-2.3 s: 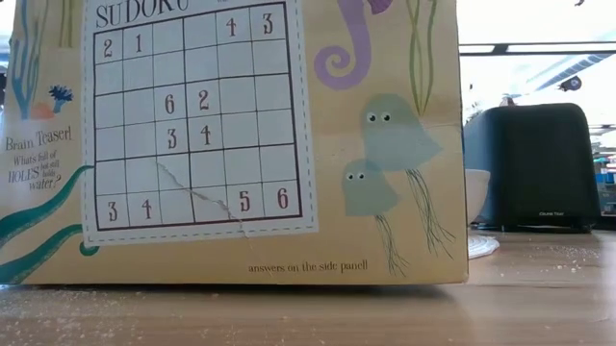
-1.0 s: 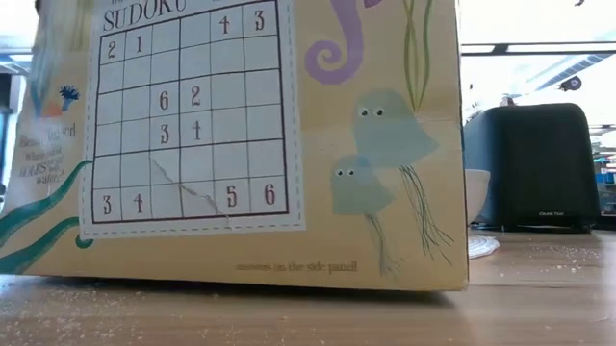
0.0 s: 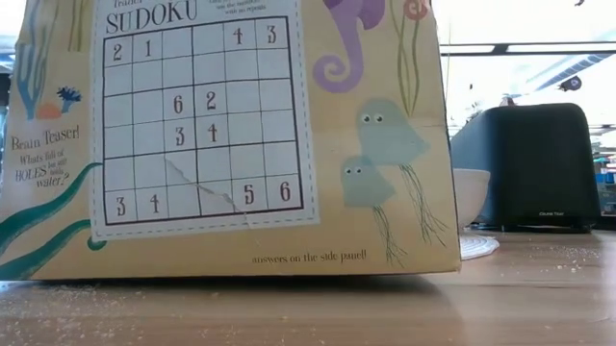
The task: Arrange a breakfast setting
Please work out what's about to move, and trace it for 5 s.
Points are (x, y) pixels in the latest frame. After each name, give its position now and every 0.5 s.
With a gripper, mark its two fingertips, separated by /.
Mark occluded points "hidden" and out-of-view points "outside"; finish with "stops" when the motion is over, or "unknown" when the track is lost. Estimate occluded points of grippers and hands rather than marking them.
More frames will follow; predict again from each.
blue and yellow cereal box: (225, 113) (171, 76) (123, 41) (112, 57) (125, 93) (141, 117) (139, 135) stops
robot's left gripper: outside outside outside outside (105, 27)/(105, 26) (125, 81)/(125, 81) (131, 102)/(131, 102) (129, 110)/(132, 110) (113, 125)/(131, 125) (83, 140)/(111, 140) (85, 137)/(114, 138)

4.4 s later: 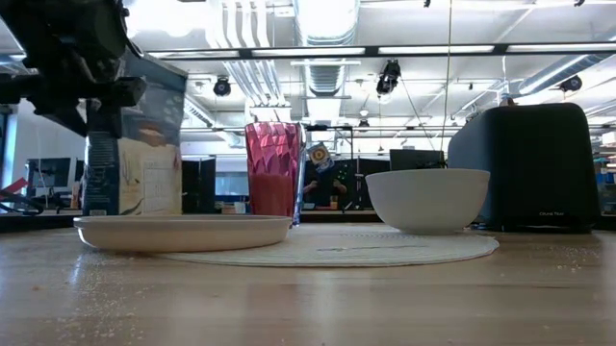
robot's left gripper: (89, 137)/(116, 137) (84, 138)/(113, 138) (86, 137)/(114, 136) (87, 120)/(114, 116) (94, 97)/(123, 88) (97, 77)/(127, 63) (168, 64)/(179, 37) (170, 73)/(190, 78) (146, 76)/(167, 89) stops

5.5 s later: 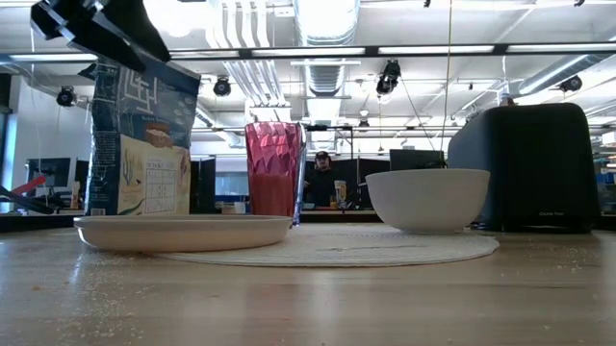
robot's left gripper: (145, 69)/(167, 59) (164, 49)/(177, 35) (175, 57)/(186, 44) (178, 43)/(190, 33) (158, 54)/(169, 38) (150, 62)/(161, 47) (148, 73)/(159, 56) (148, 72)/(157, 56) (146, 75)/(156, 61) stops
robot's right gripper: outside outside outside outside outside outside outside/(421, 8) (456, 75)/(477, 76) (490, 99)/(511, 97) (497, 113)/(516, 109) (501, 113)/(509, 112)

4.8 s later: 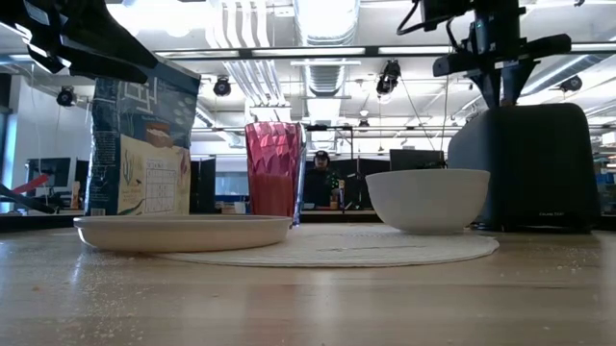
slice of toast: (506, 127) hidden hidden (489, 108) (468, 77) (392, 53) (270, 85) (206, 123) (189, 153) (179, 181) (194, 208)
robot's right gripper: (500, 113)/(511, 111) (505, 118)/(513, 116) (510, 121)/(512, 120) (490, 98)/(491, 97) (465, 65)/(466, 65) (402, 38)/(402, 39) (284, 67)/(284, 68) (234, 102)/(234, 103) (193, 147)/(194, 148) (202, 156)/(204, 157) (212, 142)/(233, 161)

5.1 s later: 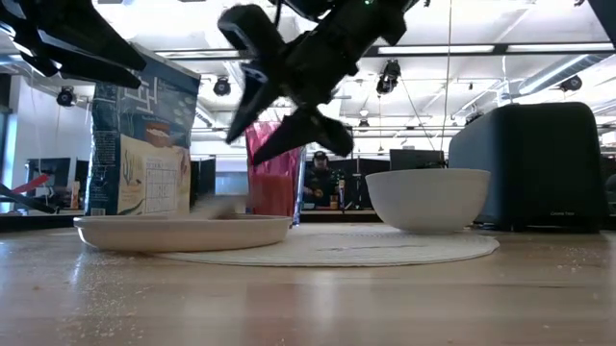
robot's left gripper: (139, 82)/(144, 65) (140, 82)/(145, 65) (148, 77)/(159, 60) (153, 70)/(164, 53) (154, 63)/(164, 46) (153, 64)/(163, 42) (155, 60)/(165, 34) (155, 53)/(165, 25) (155, 48)/(165, 19) stops
robot's right gripper: (231, 142)/(252, 161) (322, 143)/(339, 152) (479, 101)/(496, 107) outside outside outside outside outside outside outside outside

